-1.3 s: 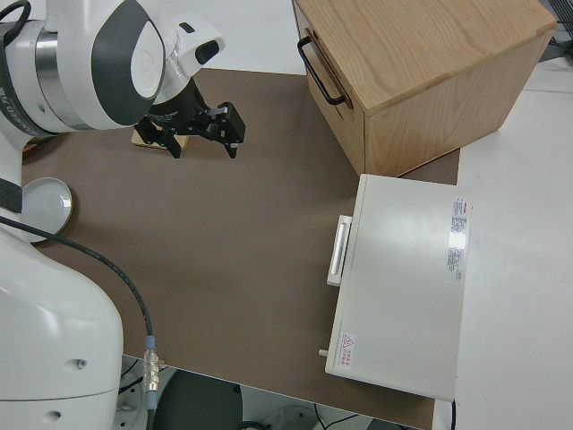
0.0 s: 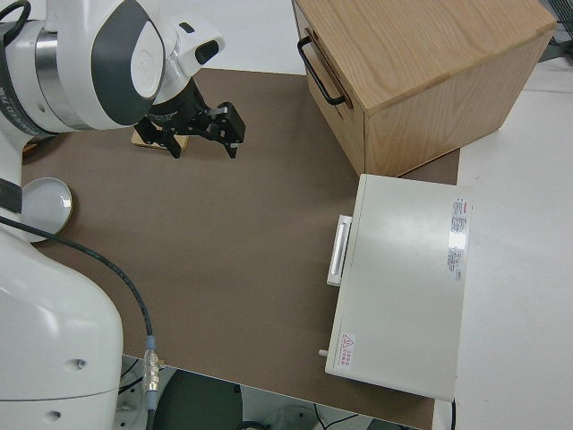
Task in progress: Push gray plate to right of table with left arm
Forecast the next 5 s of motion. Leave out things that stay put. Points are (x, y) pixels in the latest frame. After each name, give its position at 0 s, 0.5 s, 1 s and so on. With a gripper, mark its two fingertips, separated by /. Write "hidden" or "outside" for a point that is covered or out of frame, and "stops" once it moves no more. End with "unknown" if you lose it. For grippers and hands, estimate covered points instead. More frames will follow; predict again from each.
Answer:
gray plate: (41, 210) (41, 210) (41, 210) (41, 211) (41, 212) (43, 213) (56, 215) (71, 218) (100, 220) (130, 225) (162, 229)
left gripper: outside outside outside outside outside (21, 210)/(19, 214) (35, 212)/(32, 216) (49, 214)/(47, 218) (77, 217)/(74, 221) (105, 223)/(103, 227) (135, 229)/(133, 233)

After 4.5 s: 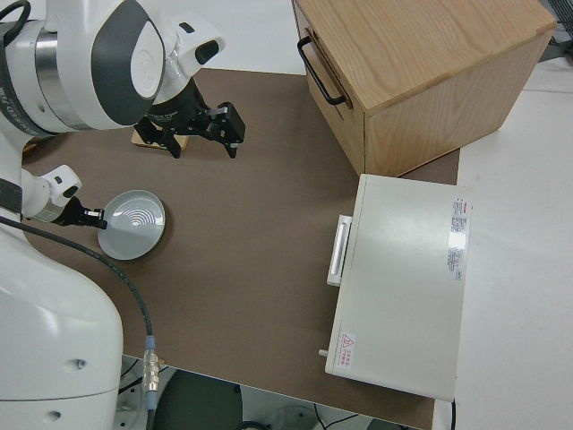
gray plate: (132, 225) (164, 229) (192, 234) (206, 239) (211, 242) stops
left gripper: (107, 223)/(105, 228) (137, 229)/(135, 234) (164, 236)/(162, 241) (180, 239)/(178, 245) (189, 241)/(188, 248) (184, 234)/(167, 241) (161, 219)/(127, 224) (121, 197)/(87, 200) outside outside outside

